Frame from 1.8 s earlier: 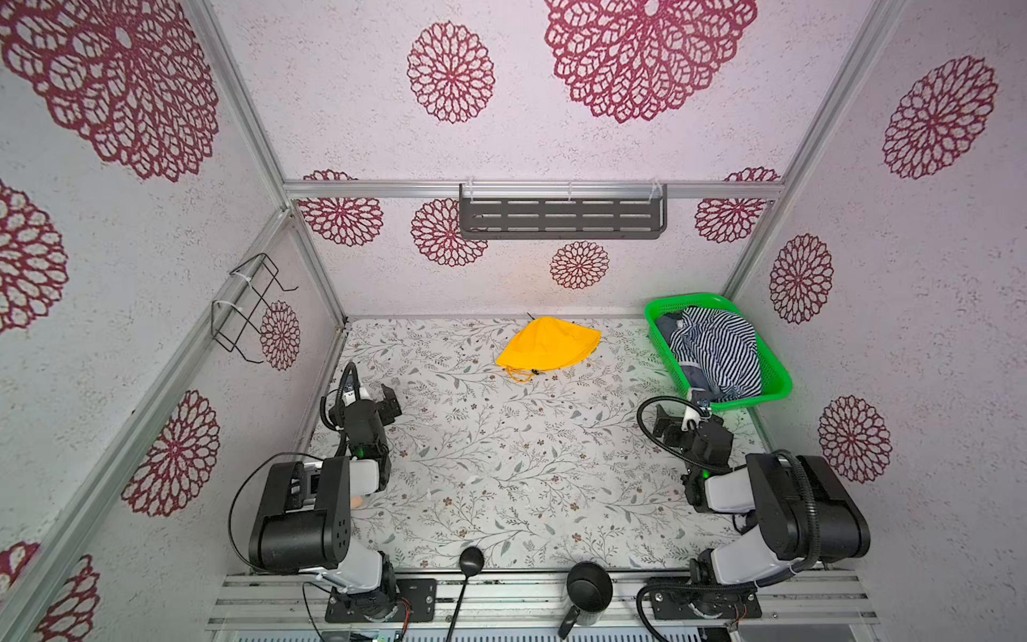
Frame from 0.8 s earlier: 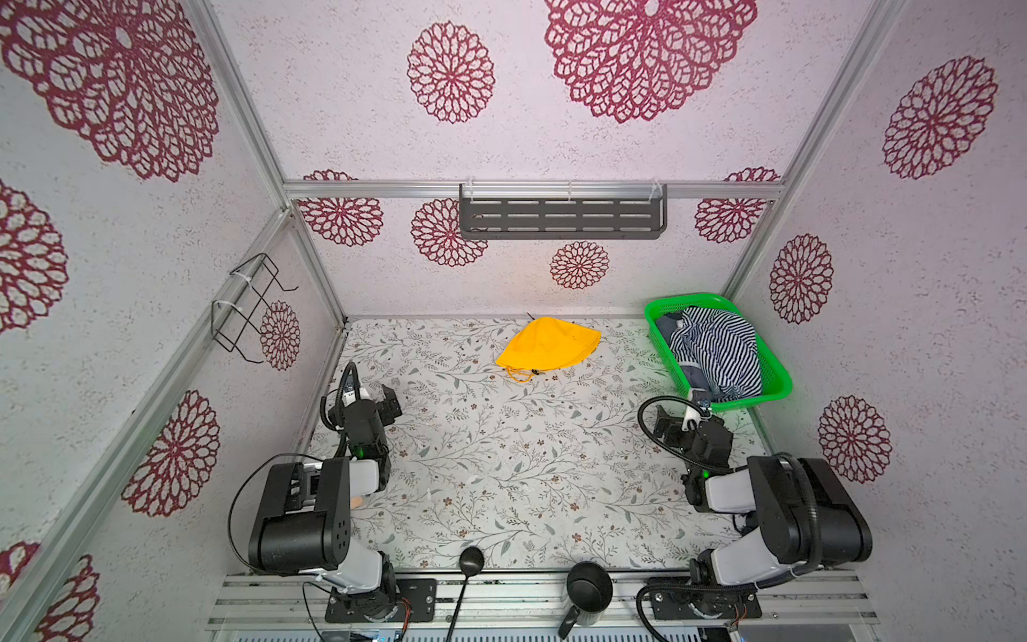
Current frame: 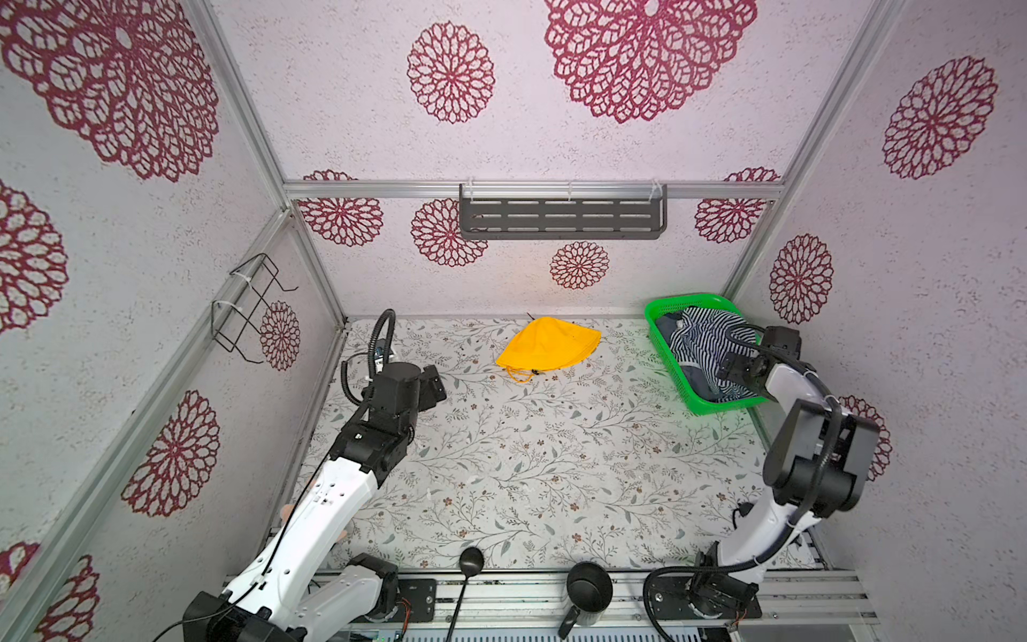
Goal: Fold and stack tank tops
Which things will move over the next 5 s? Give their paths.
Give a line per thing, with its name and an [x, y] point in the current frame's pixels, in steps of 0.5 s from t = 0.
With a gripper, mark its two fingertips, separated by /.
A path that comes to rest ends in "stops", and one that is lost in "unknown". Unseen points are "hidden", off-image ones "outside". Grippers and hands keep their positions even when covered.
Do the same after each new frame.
blue-gray printed tank top: [696, 356] [698, 356] [640, 349] [604, 346] [650, 358] [675, 363] [677, 363] [676, 363] [674, 352] [672, 333] [676, 339]
striped tank top: [717, 351] [717, 353] [665, 331] [641, 312] [706, 323] [728, 348] [725, 363] [725, 363] [720, 359] [706, 353] [706, 354]
left gripper: [414, 369]/[435, 368] [433, 376]/[451, 374] [440, 368]/[458, 367] [446, 362]/[465, 360] [449, 366]/[469, 363] [451, 374]/[470, 370] [455, 377]/[472, 374] stops
right gripper: [721, 371]/[729, 356] [730, 353]/[735, 345] [690, 307]/[693, 307] [680, 270]/[682, 276] [740, 282]/[742, 289] [727, 308]/[732, 305] [684, 337]/[693, 322] [664, 349]/[670, 342] [668, 328]/[672, 324] [679, 296]/[684, 293] [680, 308]/[684, 303]

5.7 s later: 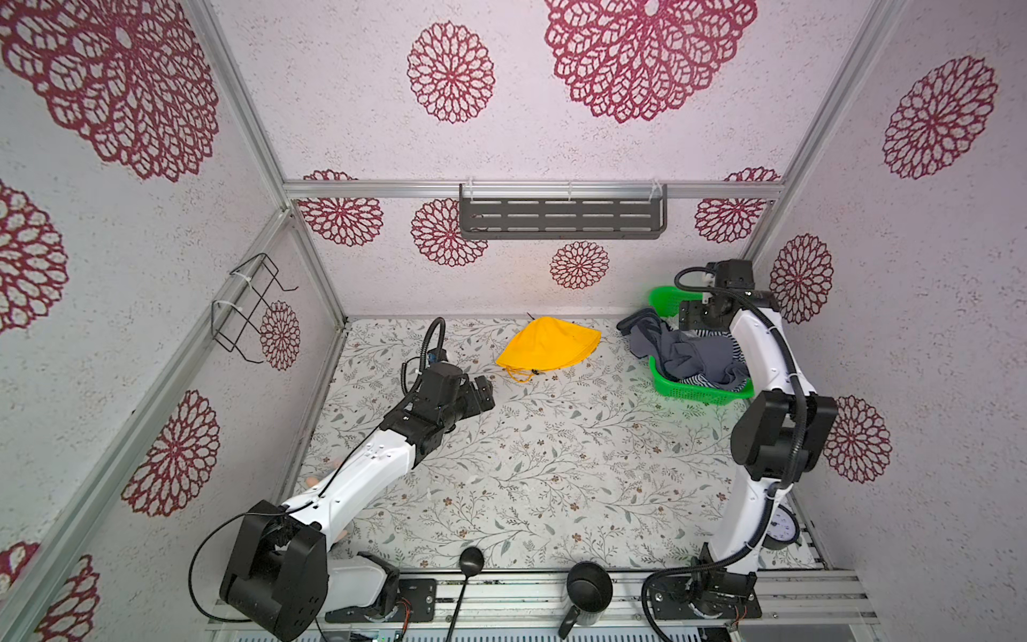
blue-gray printed tank top: [682, 347] [681, 319] [681, 291] [576, 339] [530, 384] [554, 404] [556, 436] [562, 435] [563, 434] [574, 430] [587, 428]
left gripper: [465, 379]/[486, 377] [468, 379]/[488, 377] [470, 379]/[491, 377] [453, 384]/[472, 383] [456, 394]/[470, 396] [477, 393]/[490, 401] [491, 397]/[502, 406] [516, 415]/[523, 432] [513, 418]/[520, 435] [516, 425]/[522, 443] [540, 449]/[546, 464]
right gripper: [680, 324]/[685, 318] [691, 290]/[695, 289] [702, 256]/[704, 261] [616, 269]/[617, 274] [586, 295]/[587, 300] [598, 336]/[600, 343] [575, 422]/[580, 424] [651, 450]/[659, 433] [645, 448]/[650, 439] [682, 406]/[685, 401] [705, 406]/[708, 401]

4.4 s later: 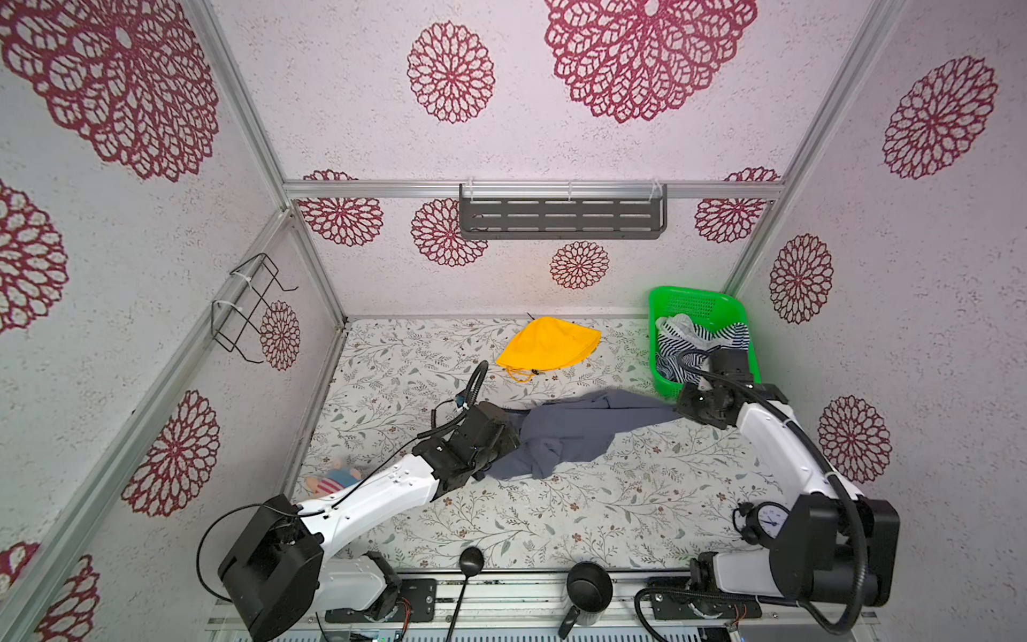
blue-gray printed tank top: [571, 430] [587, 427] [586, 429] [586, 430] [581, 427] [558, 410] [523, 353] [501, 301] [500, 324] [477, 294] [508, 329]
left gripper: [512, 421]/[518, 438] [538, 448]/[544, 463] [552, 455]/[556, 467] [558, 459]/[561, 469] [545, 444]/[548, 452] [487, 361]/[489, 368] [398, 250]/[401, 257] [300, 209]/[305, 216] [321, 207]/[324, 213] [319, 172]/[322, 179] [341, 267]/[346, 273]
right gripper: [677, 406]/[680, 401] [704, 405]/[707, 400] [713, 408]/[716, 403] [717, 408]/[720, 404] [709, 399]/[713, 396] [671, 358]/[673, 360] [653, 276]/[655, 281] [720, 173]/[720, 179] [683, 176]/[683, 181] [655, 173]/[655, 177] [678, 240]/[679, 245]

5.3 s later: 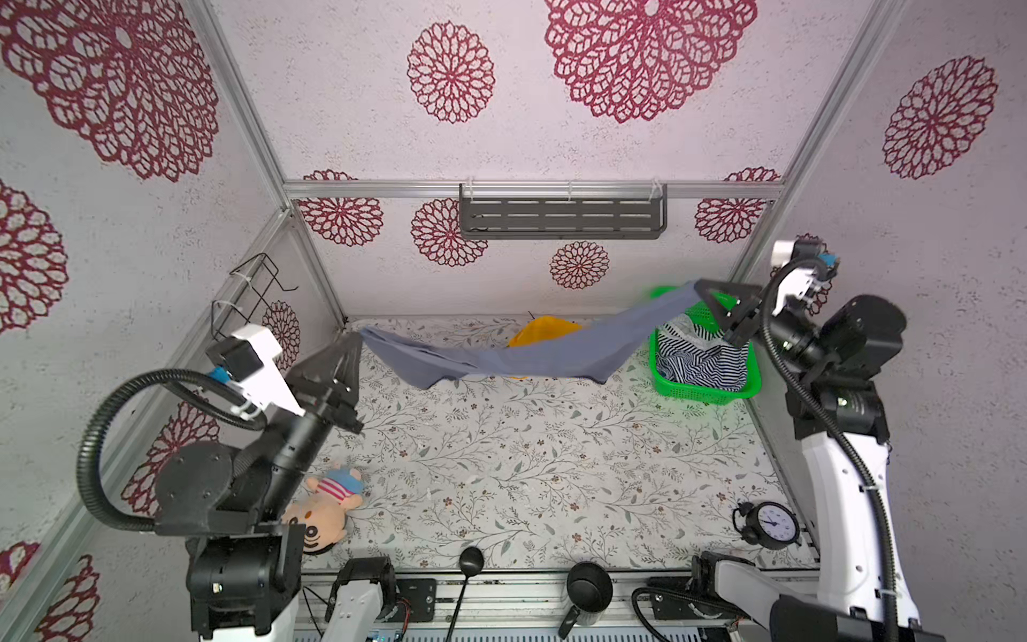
blue-gray printed tank top: [530, 353] [513, 483] [513, 486] [513, 488] [518, 483] [526, 467] [531, 451] [527, 450] stops
left gripper: [355, 329]/[361, 334] [408, 385]/[443, 414] [429, 383]/[448, 394] [446, 382]/[452, 379] [431, 386]/[437, 383] [413, 382]/[420, 378] [399, 387]/[404, 384] [380, 406]/[389, 406] [368, 403]/[386, 414] [395, 397]/[411, 396] [408, 380]/[418, 372]
right gripper: [695, 282]/[696, 287] [672, 364]/[690, 353] [621, 404]/[631, 407] [581, 446]/[586, 459] [582, 440]/[586, 449] [584, 397]/[587, 403] [594, 396]/[597, 404] [605, 426]/[609, 436] [614, 406]/[617, 415] [612, 437]/[616, 448] [610, 472]/[615, 485]

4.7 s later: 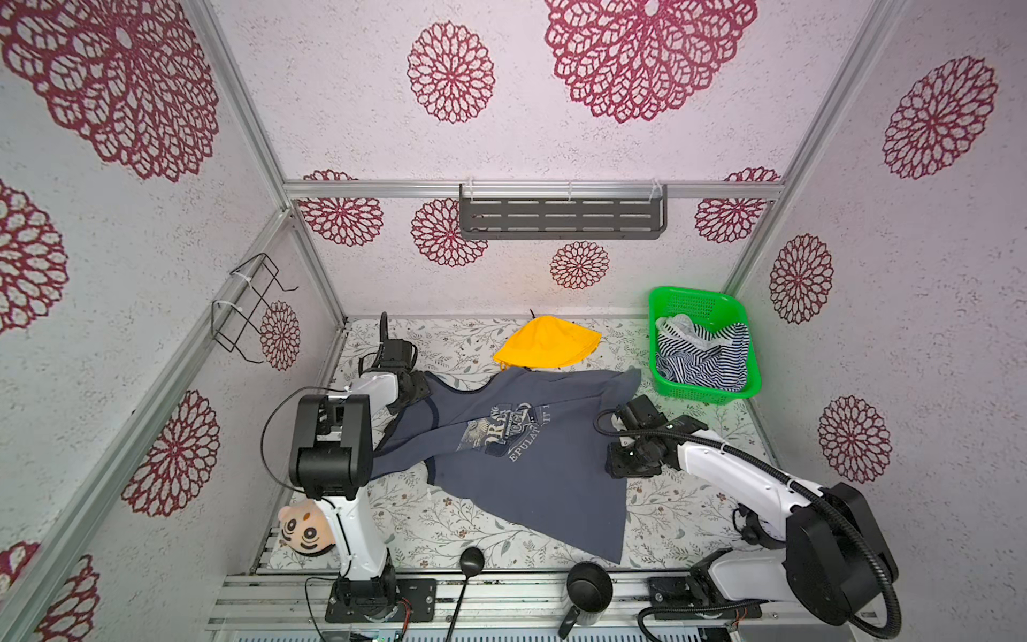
blue-gray printed tank top: [525, 448] [521, 443] [512, 433] stops
left gripper: [412, 395]/[425, 384] [405, 373]/[414, 366] [395, 352]/[402, 347] [376, 340]/[392, 352] [355, 391]/[370, 406] [363, 408]/[369, 420] [366, 412]/[372, 419] [390, 407]/[403, 423] [420, 442]/[436, 454] [442, 494]/[455, 493] [446, 497]/[453, 493]
right gripper: [608, 459]/[613, 472] [610, 479]/[616, 492] [624, 482]/[630, 494] [615, 496]/[622, 514] [606, 511]/[615, 528] [607, 518]/[615, 529] [610, 513]/[616, 521] [622, 499]/[628, 506] [629, 486]/[634, 492] stops

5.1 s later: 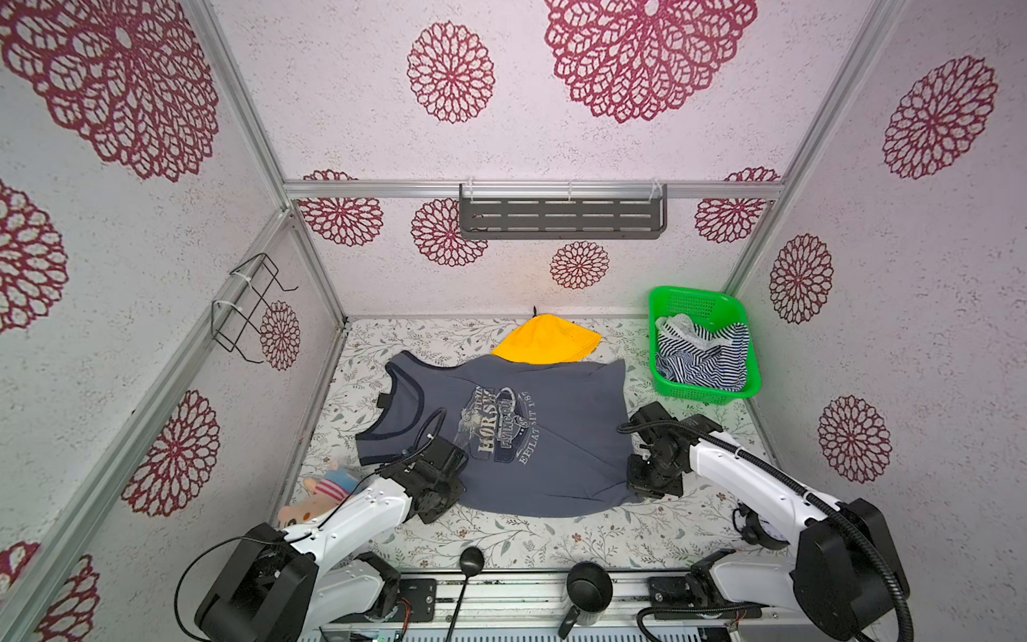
left gripper: [446, 498]/[452, 494] [449, 501]/[456, 498] [451, 490]/[457, 486] [443, 464]/[450, 462] [441, 446]/[448, 444] [449, 442]/[457, 439] [460, 445]/[473, 441] [465, 440]/[482, 436] [459, 424]/[477, 418] [452, 449]/[470, 443] [404, 476]/[422, 470]
right gripper: [629, 480]/[634, 486] [642, 501]/[647, 507] [642, 490]/[647, 496] [632, 461]/[637, 466] [627, 442]/[631, 447] [623, 440]/[629, 445] [617, 446]/[626, 452] [612, 441]/[623, 448] [609, 417]/[621, 424] [608, 436]/[619, 443] [604, 447]/[615, 454]

